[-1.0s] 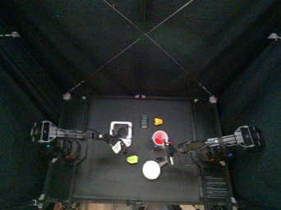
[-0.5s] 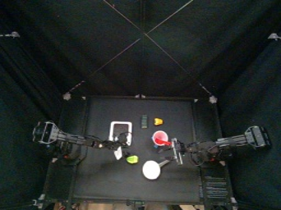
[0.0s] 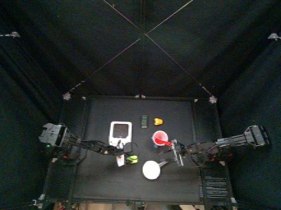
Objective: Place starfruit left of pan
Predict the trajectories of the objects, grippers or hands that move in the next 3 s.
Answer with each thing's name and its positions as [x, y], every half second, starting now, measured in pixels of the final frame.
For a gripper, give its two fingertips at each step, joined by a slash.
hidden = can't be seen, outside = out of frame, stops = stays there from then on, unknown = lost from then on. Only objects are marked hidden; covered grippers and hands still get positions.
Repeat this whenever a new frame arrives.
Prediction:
green starfruit: [133, 160] [133, 160] [133, 160] [133, 160] [131, 160] [122, 169] [121, 168]
robot's left gripper: [132, 152]/[132, 162] [134, 154]/[134, 164] [132, 157]/[132, 167] [133, 157]/[132, 166] [131, 158]/[131, 167] [123, 166]/[121, 175] [120, 164]/[119, 173]

